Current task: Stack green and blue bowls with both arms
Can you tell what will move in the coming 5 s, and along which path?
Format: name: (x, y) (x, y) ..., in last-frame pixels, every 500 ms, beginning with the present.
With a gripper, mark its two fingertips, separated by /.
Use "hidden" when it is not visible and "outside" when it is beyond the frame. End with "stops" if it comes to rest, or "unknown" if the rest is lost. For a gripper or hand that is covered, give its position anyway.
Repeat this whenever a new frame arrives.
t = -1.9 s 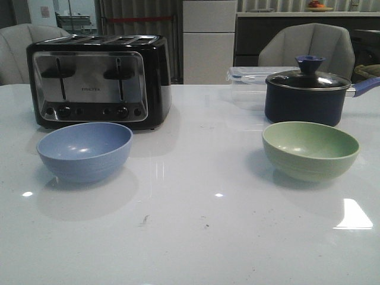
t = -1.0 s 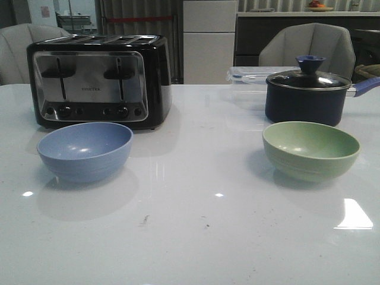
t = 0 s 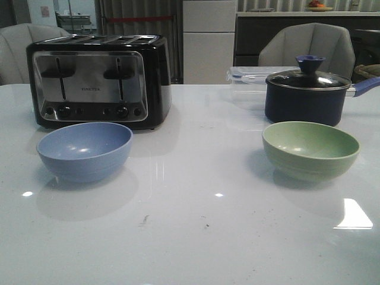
green bowl: (311, 151) (311, 151) (312, 151) (312, 151) (299, 149) (223, 139) (200, 183) (200, 185) stops
robot's left gripper: outside outside outside outside outside outside outside outside outside outside/(18, 111) (34, 145)/(67, 149)
robot's right gripper: outside outside (377, 123)/outside (337, 147)/(369, 151) (344, 141)/(357, 143) (257, 118)/(269, 117) (232, 170)/(244, 168) (222, 113)/(252, 109) (313, 82)/(346, 73) (351, 88)/outside (351, 88)/outside

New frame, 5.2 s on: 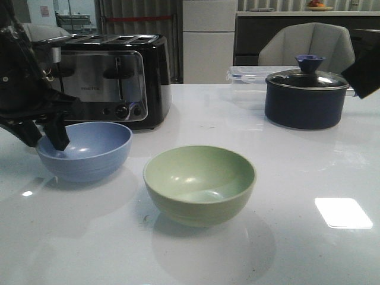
blue bowl: (84, 152) (82, 123) (173, 95) (199, 158) (199, 171) stops
robot's left gripper: (41, 149)/(63, 151) (45, 121)/(53, 121) (131, 84)/(139, 84) (160, 143)/(168, 144) (158, 151)/(178, 153) (118, 53)/(142, 54) outside outside outside outside outside
robot's right gripper: (351, 88)/outside (351, 88)/outside (351, 88)/outside (351, 88)/outside (351, 88)/outside (351, 77)/outside (353, 80)/outside outside outside outside outside

